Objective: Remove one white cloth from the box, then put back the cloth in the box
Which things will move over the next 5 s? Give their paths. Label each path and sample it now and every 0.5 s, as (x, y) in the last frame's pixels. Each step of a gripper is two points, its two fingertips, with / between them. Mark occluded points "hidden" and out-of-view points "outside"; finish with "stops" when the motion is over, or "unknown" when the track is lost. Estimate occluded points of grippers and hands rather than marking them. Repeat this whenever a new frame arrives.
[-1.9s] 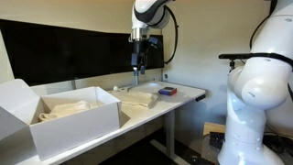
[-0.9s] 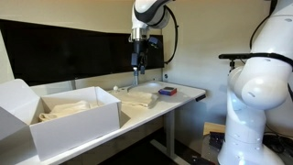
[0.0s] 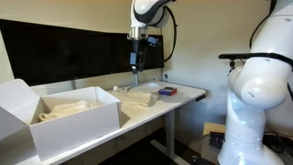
gripper: (141, 72)/(135, 74) (134, 69)/(128, 71) (115, 74)/(104, 76) (102, 80)/(86, 82) (104, 82)/(88, 84) (103, 93)/(87, 97) (90, 97)/(73, 101) (89, 101)/(72, 106) (92, 103)/(75, 107) (92, 110)/(75, 114) (83, 107)/(64, 110)

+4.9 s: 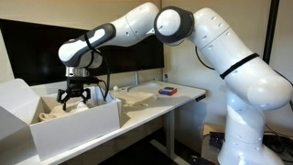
white cloth: (66, 112) (60, 114) (55, 116) (49, 118) (45, 113) (53, 99) (67, 87) (87, 74) (98, 73) (107, 77) (113, 83)
white cardboard box: (65, 119) (60, 121) (56, 123) (52, 125) stops
gripper: (84, 108)/(66, 111) (75, 111)/(62, 113) (67, 116)/(63, 117) (60, 112)/(58, 113) (54, 101)/(51, 101) (53, 86)/(50, 86) (66, 72)/(63, 72) (85, 61)/(84, 61) (98, 58)/(97, 58) (105, 66)/(104, 66) (111, 73)/(111, 72)

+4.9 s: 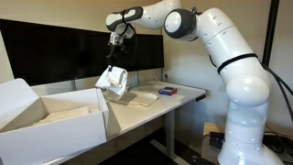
white cloth: (113, 82) (113, 86) (112, 86) (116, 89) (126, 95) (131, 95) (136, 94) (139, 93) (140, 93) stops
gripper: (111, 72)/(110, 71) (111, 76)/(110, 76) (102, 72)/(101, 72) (113, 78)/(112, 78) (126, 89)/(125, 88) (139, 85)/(138, 85) (141, 84)/(140, 84) (138, 87)/(135, 86) (128, 72)/(122, 73) (101, 67)/(93, 68) (82, 72)/(71, 75)

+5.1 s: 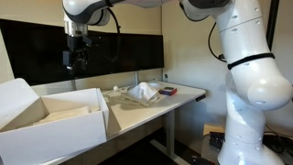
gripper: (84, 70)/(72, 74) (94, 61)/(83, 68) (106, 61)/(95, 68) (118, 64)/(108, 69) (131, 65)/(123, 70) (143, 67)/(135, 72) (150, 68)/(141, 73) (155, 71)/(146, 77) (153, 72)/(145, 77) (152, 80)/(143, 84) (154, 86)/(145, 90)

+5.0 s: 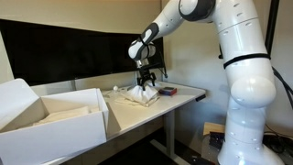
white cloth: (141, 94) (138, 96) (134, 94) (125, 91) (102, 80) (69, 59) (43, 42) (28, 41) (28, 35) (34, 41) (53, 92)
gripper: (154, 86)/(145, 90) (145, 91)/(136, 94) (137, 90)/(133, 92) (127, 83)/(125, 83) (103, 73)/(101, 73) (75, 42)/(72, 42) (49, 24)/(45, 23) (30, 22)/(26, 21) (32, 15)/(27, 14) (38, 8)/(32, 7) (49, 0)/outside

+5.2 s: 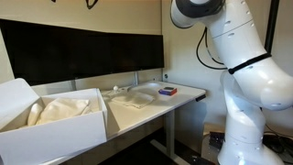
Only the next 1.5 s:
gripper: (52, 0)/outside (74, 10)/(55, 11) (106, 21)/(92, 25) (133, 35)/(121, 39)

